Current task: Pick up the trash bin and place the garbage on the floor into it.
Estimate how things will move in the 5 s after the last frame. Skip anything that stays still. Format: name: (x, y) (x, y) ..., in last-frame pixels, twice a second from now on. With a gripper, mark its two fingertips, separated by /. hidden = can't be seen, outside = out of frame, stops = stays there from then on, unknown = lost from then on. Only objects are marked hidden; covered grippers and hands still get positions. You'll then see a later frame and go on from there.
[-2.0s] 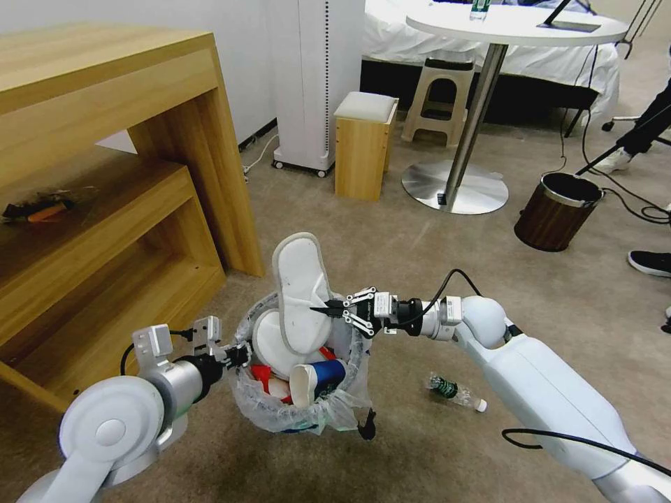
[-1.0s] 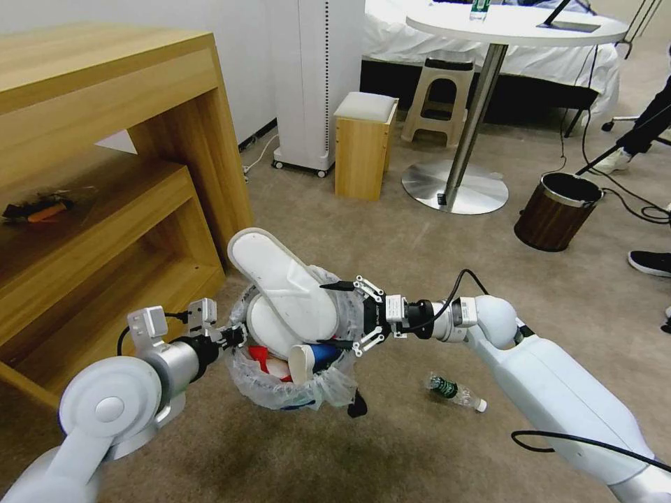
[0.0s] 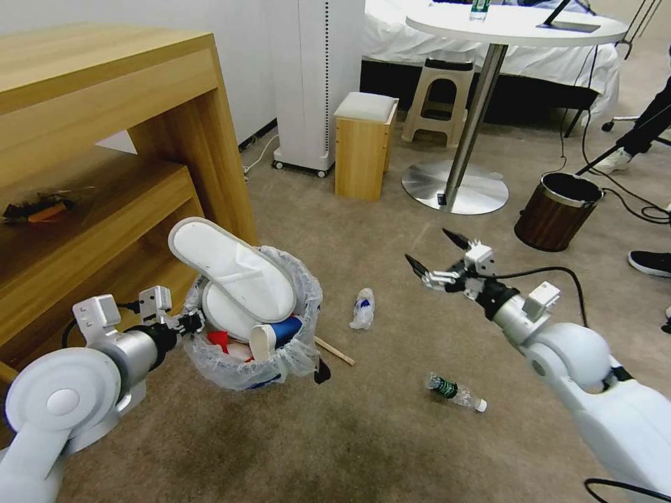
trash bin with plastic liner: (253, 319) (248, 321) (250, 323) (252, 324) (252, 324) (253, 325) (257, 331) (261, 336) (265, 342) (268, 347) (272, 347)
white slipper: (233, 269) (228, 272) (228, 274) (230, 275) (230, 276) (231, 278) (236, 284) (241, 290) (246, 296) (251, 301) (253, 301)
plastic bottle with green label: (454, 392) (454, 392) (454, 392) (454, 392) (455, 392) (453, 386) (440, 355) (428, 324) (378, 281) (318, 235) (290, 244)
robot's left gripper: (209, 310)/(210, 310) (203, 312)/(203, 312) (207, 314)/(207, 314) (208, 315)/(208, 315) (209, 315)/(209, 315) (208, 314)/(208, 314) (209, 314)/(209, 314) (216, 322)/(216, 322) (226, 335)/(226, 335) stops
robot's right gripper: (446, 234)/(409, 259) (442, 312)/(416, 338) (442, 358)/(424, 389) (460, 369)/(446, 401) (467, 373)/(453, 405) (456, 374)/(445, 399) (451, 388)/(447, 398) (425, 337)/(424, 338) (368, 245)/(367, 246) (302, 227)/(301, 229) (279, 250)/(278, 252)

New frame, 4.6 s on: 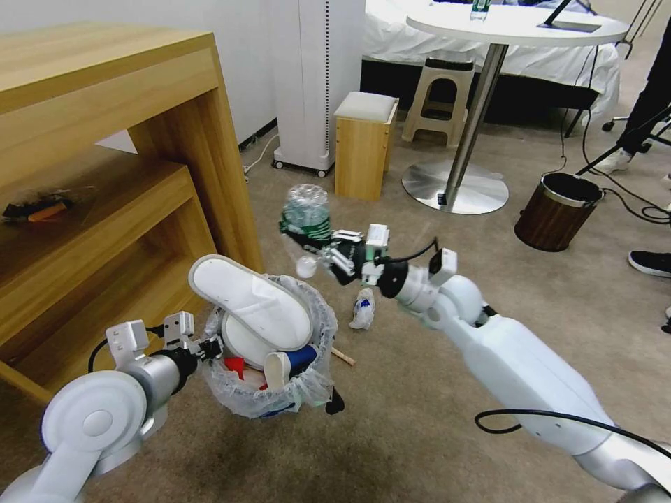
trash bin with plastic liner: (268, 348) (273, 346) (276, 344) (274, 341) (272, 337) (266, 333) (253, 333) (236, 338) (226, 336) (228, 335) (232, 333)
white slipper: (252, 302) (254, 301) (255, 304) (252, 308) (250, 306) (246, 299) (232, 300) (215, 306) (203, 304) (204, 303) (209, 302)
plastic bottle with green label: (306, 226) (286, 248) (269, 269) (281, 281) (297, 298) (296, 340) (279, 348) (265, 353) (255, 350) (256, 349) (260, 347)
long brown paper wrapper: (323, 343) (323, 343) (323, 343) (323, 343) (323, 343) (323, 343) (323, 343) (323, 343) (325, 343) (334, 343) (339, 343)
crumpled white and blue plastic bag: (363, 309) (363, 309) (363, 309) hidden (363, 309) (363, 309) (363, 309) (363, 309) (365, 309) (374, 309) (379, 309)
robot's left gripper: (227, 336)/(227, 336) (228, 332)/(228, 332) (235, 331)/(235, 331) (232, 327)/(232, 327) (232, 327)/(232, 327) (228, 321)/(229, 321) (215, 321)/(216, 321) (189, 329)/(189, 329) (180, 327)/(181, 327) (182, 325)/(182, 325) (186, 325)/(187, 324)
robot's right gripper: (292, 231)/(291, 234) (278, 256)/(277, 258) (255, 279)/(254, 282) (276, 297)/(276, 300) (286, 287)/(284, 306) (308, 267)/(304, 316) (358, 210)/(334, 252) (448, 224)/(409, 243) (446, 233)/(408, 249) (441, 237)/(404, 254) (438, 240)/(401, 257)

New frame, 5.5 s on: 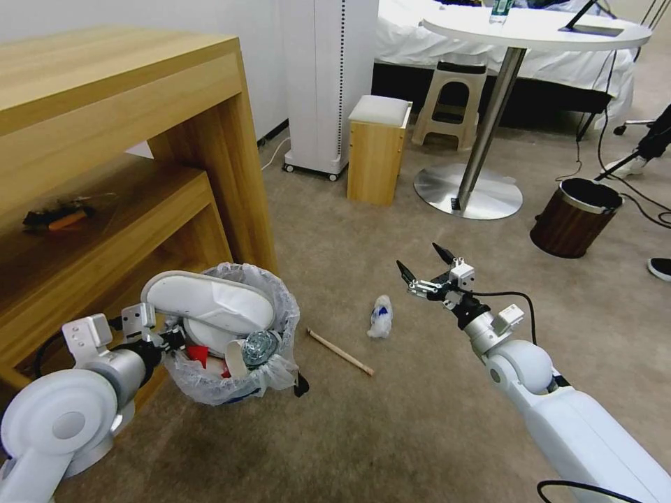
long brown paper wrapper: (340, 352) (341, 378) (341, 376) (341, 376) (341, 376) (341, 376) (341, 376) (341, 376) (345, 376) (350, 375) (362, 322)
crumpled white and blue plastic bag: (381, 317) (384, 340) stops
robot's right gripper: (434, 245)/(398, 263) (426, 260)/(391, 277) (414, 321)/(382, 330) (391, 342)/(365, 359) (371, 355)/(350, 379) (363, 353)/(342, 378) (360, 364)/(342, 390) (363, 373)/(350, 391) (358, 381)/(350, 392) (364, 385)/(364, 385) (382, 362)/(382, 362)

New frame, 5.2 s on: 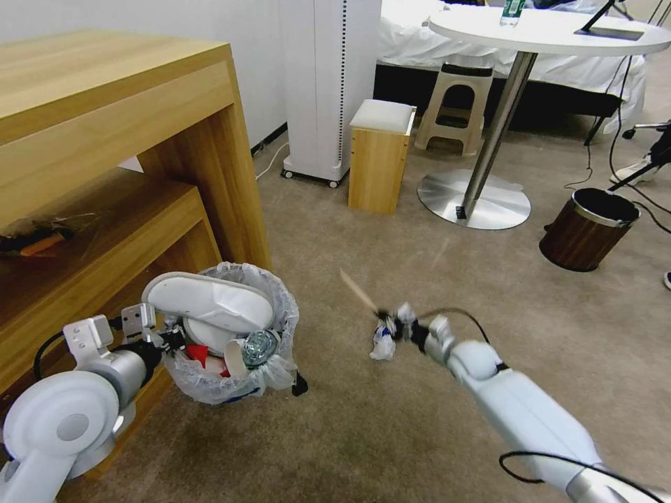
trash bin with plastic liner: (232, 334) (243, 342) (255, 350) (260, 353) (257, 349) (251, 346) (245, 345) (239, 343) stops
white slipper: (209, 304) (222, 311) (235, 318) (240, 319) (238, 317) (232, 315) (225, 313) (218, 312) stops
plastic bottle with green label: (260, 348) (271, 356) (282, 364) (286, 367) (284, 365) (278, 363) (272, 361) (266, 359) stops
long brown paper wrapper: (367, 301) (314, 263) (261, 226) (236, 237) (254, 296) (265, 322) (258, 321) (252, 319) stops
crumpled white and blue plastic bag: (384, 337) (384, 337) (384, 337) (384, 337) (384, 337) (384, 339) (384, 341) (384, 343) (387, 362) stops
robot's left gripper: (186, 325)/(186, 325) (206, 340)/(206, 340) (213, 342)/(214, 342) (218, 341)/(218, 341) (214, 337)/(214, 337) (209, 330)/(209, 330) (194, 330)/(194, 330) (189, 331)/(189, 331) stops
robot's right gripper: (374, 311)/(374, 311) (324, 233)/(324, 233) (270, 232)/(270, 232) (249, 272)/(249, 273) (257, 290)/(253, 309) (287, 257)/(276, 302) (402, 219)/(369, 242) (414, 256)/(383, 276) (408, 272)/(378, 292) (410, 319)/(379, 330) (402, 355)/(371, 361)

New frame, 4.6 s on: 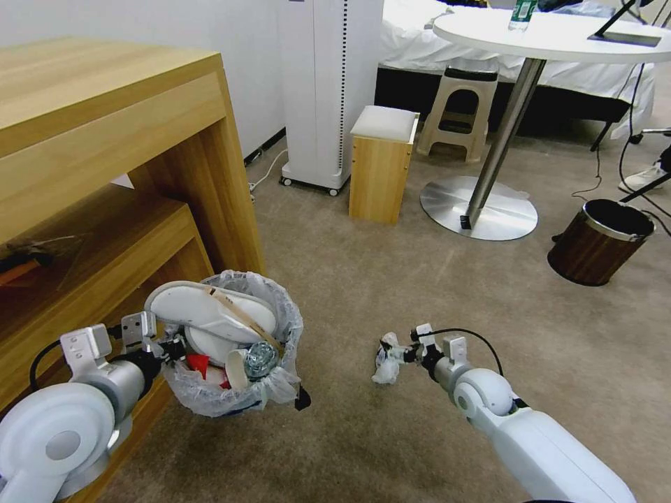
trash bin with plastic liner: (233, 345) (237, 347) (238, 347) (238, 347) (238, 347) (237, 346) (239, 346) (245, 349) stops
white slipper: (212, 312) (215, 314) (216, 315) (216, 315) (216, 315) (216, 315) (218, 315) (224, 317) stops
plastic bottle with green label: (260, 359) (264, 362) (265, 363) (265, 363) (265, 362) (265, 362) (266, 361) (271, 365) stops
long brown paper wrapper: (246, 320) (251, 322) (251, 323) (251, 323) (251, 323) (251, 322) (252, 321) (259, 325) stops
crumpled white and blue plastic bag: (387, 359) (387, 359) (387, 359) (390, 358) (393, 357) (395, 358) (393, 330) (349, 245) (303, 245) (285, 271) (267, 298)
robot's left gripper: (187, 334)/(187, 333) (190, 335)/(190, 335) (191, 336)/(191, 336) (191, 336)/(191, 336) (190, 336)/(190, 336) (191, 335)/(191, 335) (191, 335)/(191, 334) (205, 339)/(205, 339) stops
robot's right gripper: (413, 332)/(381, 341) (396, 357)/(365, 363) (386, 362)/(356, 366) (397, 360)/(366, 364) (394, 363)/(377, 365) (394, 367)/(394, 367) (398, 336)/(398, 336) (339, 244)/(339, 244) (307, 269)/(307, 269) (290, 294)/(290, 294) (276, 312)/(276, 312)

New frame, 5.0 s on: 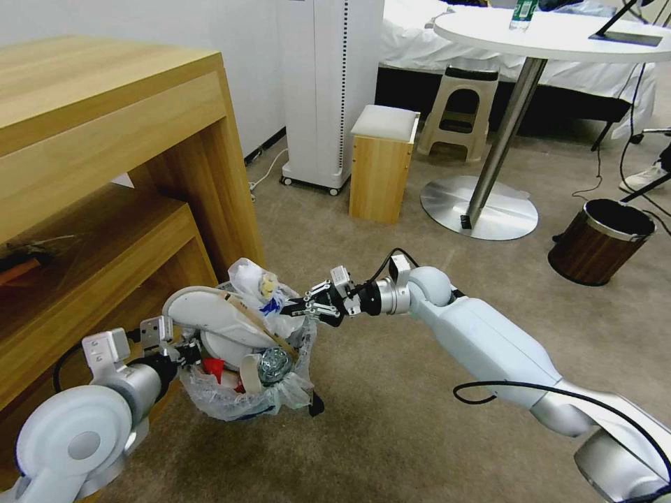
trash bin with plastic liner: (247, 351) (248, 350) (248, 348) (251, 368) (255, 400) (253, 402) stops
white slipper: (226, 317) (226, 317) (226, 316) (227, 334) (231, 365) (233, 364) stops
plastic bottle with green label: (275, 366) (275, 365) (275, 364) (276, 380) (279, 408) (277, 410) (274, 412) stops
long brown paper wrapper: (261, 326) (261, 325) (261, 324) (261, 340) (260, 368) (262, 369) stops
crumpled white and blue plastic bag: (267, 298) (275, 303) (283, 309) (287, 329) (288, 357) (287, 360) stops
robot's left gripper: (203, 338)/(203, 337) (204, 338)/(204, 338) (204, 335)/(204, 335) (200, 349)/(201, 349) (210, 386)/(210, 386) (217, 394)/(217, 394) (188, 372)/(214, 365) (145, 321)/(203, 316) (139, 331)/(201, 335) (118, 337)/(179, 337) (121, 339)/(180, 337)
robot's right gripper: (276, 312)/(276, 312) (275, 301)/(277, 319) (304, 297)/(315, 341) (338, 210)/(322, 243) (425, 152)/(389, 171) (429, 167)/(393, 188) (435, 181)/(397, 198) (496, 212)/(449, 225) (573, 284)/(514, 289) (560, 294)/(502, 300) (561, 299)/(506, 302)

